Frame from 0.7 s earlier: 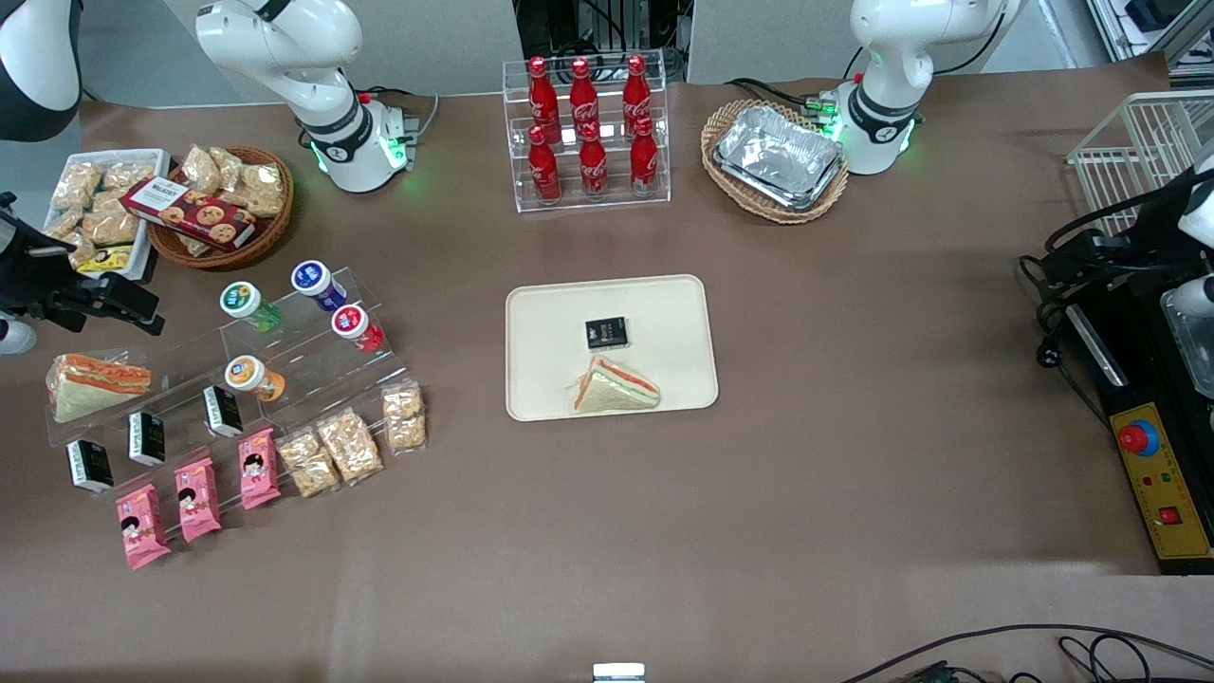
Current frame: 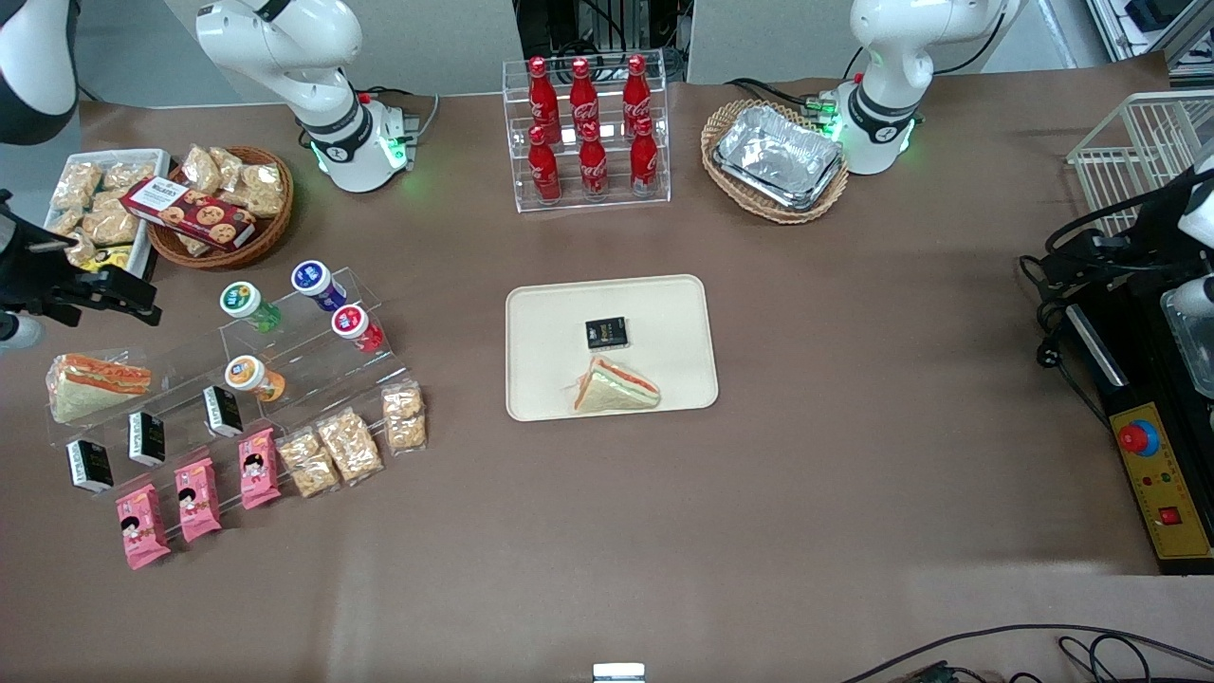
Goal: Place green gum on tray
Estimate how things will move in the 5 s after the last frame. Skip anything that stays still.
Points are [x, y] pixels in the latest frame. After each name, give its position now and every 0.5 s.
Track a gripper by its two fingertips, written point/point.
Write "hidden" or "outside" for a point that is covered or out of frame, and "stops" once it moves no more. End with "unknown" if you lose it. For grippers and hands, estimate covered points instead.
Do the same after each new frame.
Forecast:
green gum bottle with white lid: [250, 305] [250, 305] [250, 305] [250, 305] [250, 305] [250, 305] [247, 309] [238, 315] [249, 294] [287, 264] [407, 291]
gripper: [87, 320]/[160, 319] [90, 297]/[158, 294] [129, 288]/[192, 285] [170, 297]/[228, 293] [205, 304]/[259, 301] [216, 305]/[268, 302] [227, 310]/[266, 308] [220, 318]/[254, 316] [163, 289]/[203, 285] [257, 259]/[298, 255] [384, 288]/[422, 288]

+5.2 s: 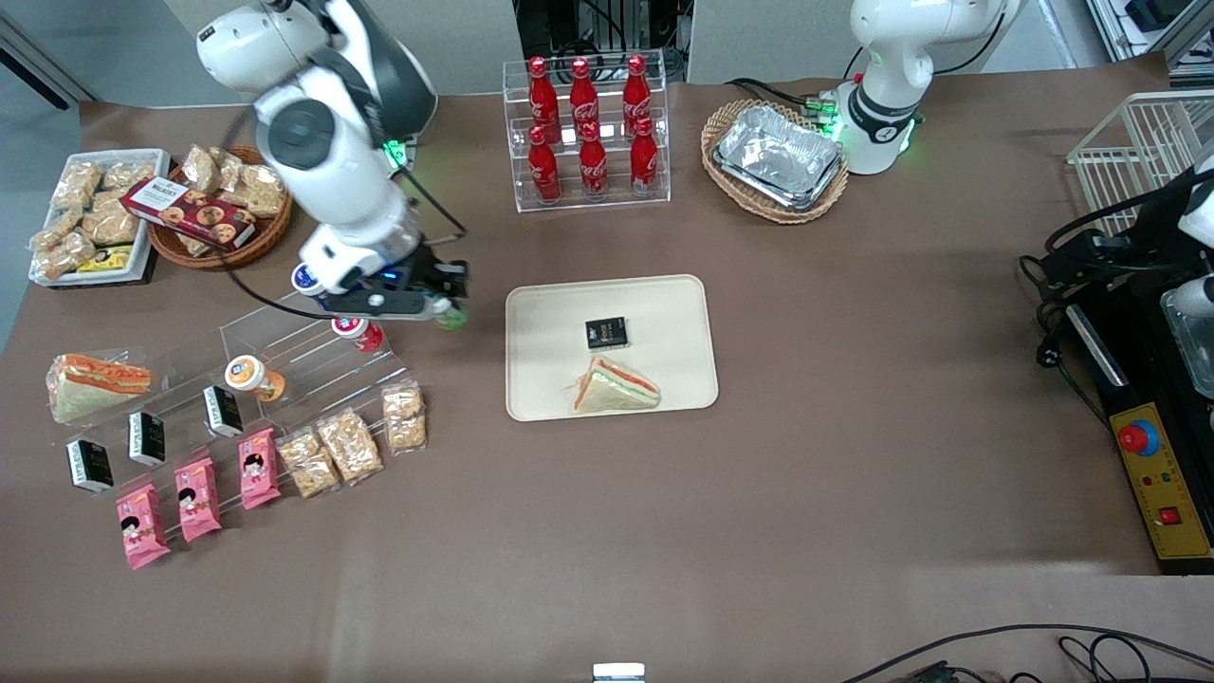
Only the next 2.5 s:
green gum bottle with white lid: [446, 309] [513, 321] [521, 323] [530, 325] stops
gripper: [423, 303]/[459, 304] [498, 315]/[529, 317] [524, 329]/[553, 330] [517, 327]/[564, 329] [458, 327]/[513, 330] [267, 346]/[334, 348]

